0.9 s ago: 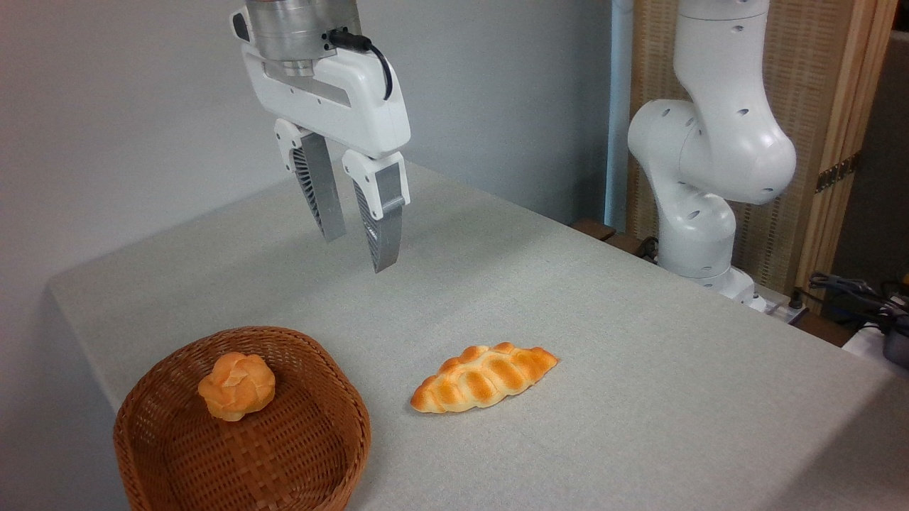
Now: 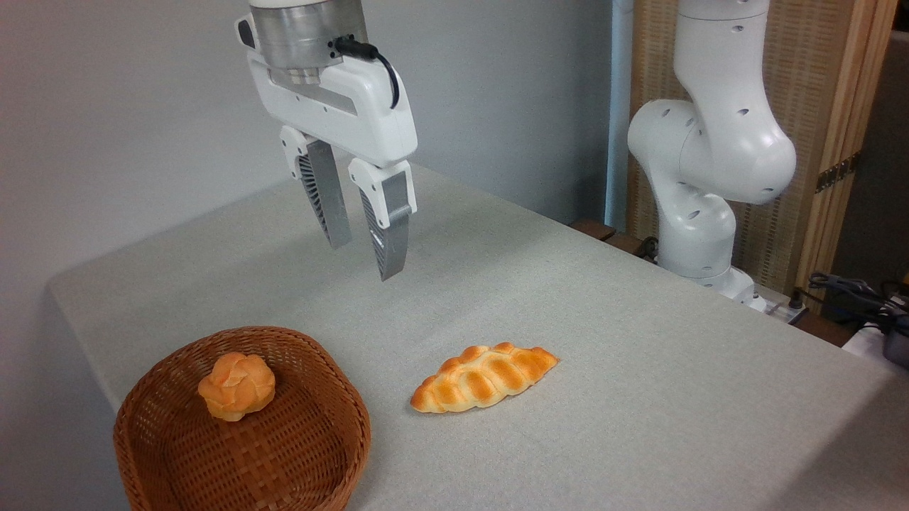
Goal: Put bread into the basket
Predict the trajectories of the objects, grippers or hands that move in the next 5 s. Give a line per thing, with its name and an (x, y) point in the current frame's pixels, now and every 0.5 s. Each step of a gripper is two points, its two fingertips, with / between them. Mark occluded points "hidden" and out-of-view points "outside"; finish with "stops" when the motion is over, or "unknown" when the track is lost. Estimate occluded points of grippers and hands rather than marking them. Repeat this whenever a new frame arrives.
long braided bread: (483, 379) (483, 379) (483, 379) (483, 379) (482, 376) (478, 360) (474, 344) (448, 341) (337, 389) (247, 432) (241, 448)
robot gripper: (341, 246)/(392, 277) (438, 261)/(473, 305) (460, 318)/(489, 365) (466, 340)/(493, 385) (471, 355)/(495, 398) (468, 344)/(489, 380) (465, 332)/(483, 362) (442, 332)/(457, 358) (334, 378)/(348, 407) (246, 417)/(260, 451) (234, 425)/(255, 468)

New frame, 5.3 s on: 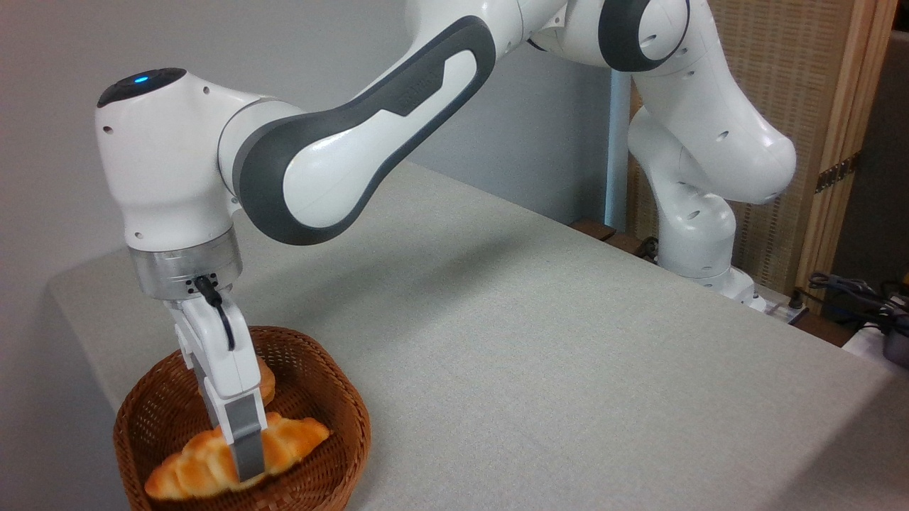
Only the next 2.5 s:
robot gripper: (227, 430)/(251, 478) (227, 429)/(254, 478) (262, 354)/(301, 395) (292, 299)/(339, 334) (314, 272)/(363, 307) (332, 251)/(382, 285)

